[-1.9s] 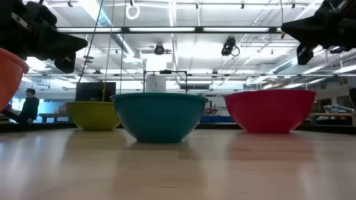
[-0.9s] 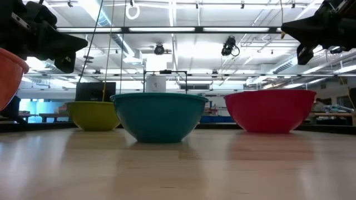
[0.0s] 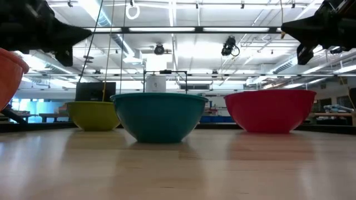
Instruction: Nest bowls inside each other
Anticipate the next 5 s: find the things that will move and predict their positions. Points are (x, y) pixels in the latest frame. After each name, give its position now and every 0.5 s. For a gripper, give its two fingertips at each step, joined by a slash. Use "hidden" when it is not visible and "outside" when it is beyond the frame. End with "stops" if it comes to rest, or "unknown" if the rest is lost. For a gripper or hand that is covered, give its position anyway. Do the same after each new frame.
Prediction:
orange bowl: (10, 78) (10, 78) (10, 78) (10, 78) (10, 78) (10, 78) (10, 78) (10, 78) (10, 78) (17, 84) (22, 88)
robot's left gripper: (91, 35)/(91, 35) (97, 36)/(97, 36) (120, 20)/(120, 20) (113, 15)/(115, 10) (55, 19)/(50, 8) (17, 10)/outside (13, 17)/(4, 4) outside outside (46, 96)/(40, 94) (53, 47)/(48, 39)
robot's right gripper: (283, 27)/(282, 28) (279, 29)/(278, 31) (267, 44)/(267, 46) (217, 34)/(219, 40) (132, 18)/(139, 35) (68, 31)/(85, 50) (52, 52)/(73, 71) (44, 48)/(66, 70) (39, 44)/(63, 67) (52, 62)/(75, 80) (63, 74)/(84, 89)

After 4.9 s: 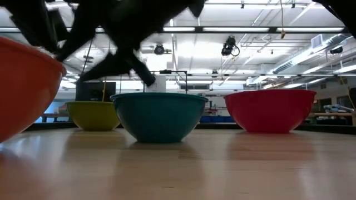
orange bowl: (21, 88) (27, 88) (25, 88) (32, 84) (31, 86) (31, 86) (37, 86) (59, 33) (161, 44) (235, 77) (260, 98)
teal bowl: (159, 117) (159, 117) (159, 117) (159, 117) (159, 117) (159, 117) (165, 115) (168, 116) stops
robot's left gripper: (55, 52)/(50, 45) (50, 45)/(45, 38) (60, 48)/(57, 42) (64, 45)/(62, 38) (63, 33)/(62, 26) (42, 30)/(37, 24) (37, 74)/(37, 74) (64, 12)/(63, 11) outside (106, 13)/(109, 9) (117, 41)/(121, 39)
robot's right gripper: (56, 68)/(78, 86) (67, 75)/(83, 88) (65, 73)/(78, 85) (84, 91)/(85, 91) (77, 70)/(78, 70) (76, 58)/(88, 71) (65, 91)/(84, 106) (89, 57)/(90, 59) (199, 51)/(200, 51) (265, 72)/(266, 72) (282, 100)/(288, 100)

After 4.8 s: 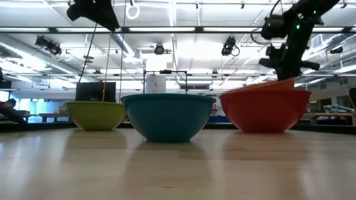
lime green bowl: (96, 116) (96, 116) (96, 116) (96, 116) (96, 116) (95, 115) (92, 114) (95, 115) (94, 116) (100, 115) (117, 114)
robot's left gripper: (115, 31)/(119, 28) (122, 58)/(126, 57) (118, 87)/(126, 86) (103, 69)/(106, 68) (94, 57)/(94, 56) (85, 47)/(88, 45) (84, 47)/(87, 45) (84, 47)/(88, 45) (89, 91)/(91, 92) (97, 113)/(97, 116) (125, 88)/(125, 88)
robot's right gripper: (280, 91)/(281, 91) (273, 91)/(284, 92) (236, 58)/(241, 66) (181, 75)/(187, 81) (124, 81)/(131, 81) (104, 105)/(109, 98) (102, 101)/(107, 93) (105, 97)/(110, 91) (123, 79)/(128, 77) (141, 76)/(145, 78) (149, 78)/(149, 81)

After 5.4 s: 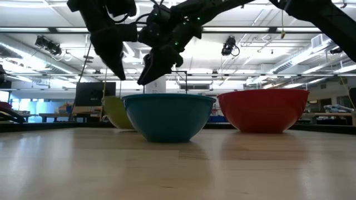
lime green bowl: (130, 114) (130, 115) (157, 101) (215, 84) (249, 91) hidden hidden hidden hidden hidden hidden
teal bowl: (168, 117) (168, 117) (168, 117) (168, 117) (168, 117) (168, 117) (168, 117) (172, 95) (221, 74) hidden hidden
robot's left gripper: (124, 79)/(123, 78) (117, 80)/(117, 78) (120, 67)/(121, 65) (133, 47)/(134, 45) (140, 60)/(142, 57) (140, 76)/(143, 72) (134, 101)/(135, 97) (132, 102)/(133, 99) (131, 103)/(133, 101) (136, 101)/(139, 99) (137, 100)/(139, 98)
robot's right gripper: (141, 82)/(138, 82) (141, 105)/(138, 103) (150, 107)/(150, 107) (214, 66)/(215, 66) (245, 92)/(246, 92) (220, 65)/(229, 71) (175, 96)/(185, 105) (182, 109)/(183, 110) (235, 66)/(236, 66) (264, 97)/(268, 98) (266, 89)/(279, 92)

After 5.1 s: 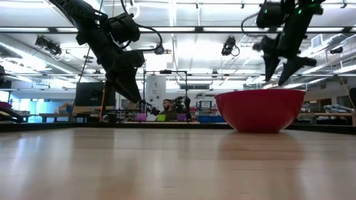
robot's left gripper: (136, 101)/(139, 98) (140, 98)/(142, 95) (140, 94)/(139, 89) (132, 67)/(128, 58) (152, 39)/(151, 30) (153, 47)/(154, 40) (153, 49)/(154, 42) outside (119, 20)/(119, 20) (104, 30)/(104, 30) (91, 37)/(91, 37)
robot's right gripper: (266, 83)/(279, 86) (342, 50)/(341, 69) outside outside (231, 56)/(231, 56) (260, 81)/(263, 82) (243, 66)/(253, 74) outside outside (279, 24)/(278, 24) (282, 25)/(282, 25)

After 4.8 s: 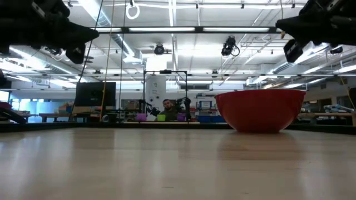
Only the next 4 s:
robot's left gripper: (97, 32)/(97, 32) (94, 49)/(94, 49) (95, 43)/(95, 43) (94, 49)/(94, 49) stops
robot's right gripper: (276, 23)/(276, 24) (285, 28)/(285, 28) (291, 37)/(291, 37) (293, 44)/(290, 47) stops

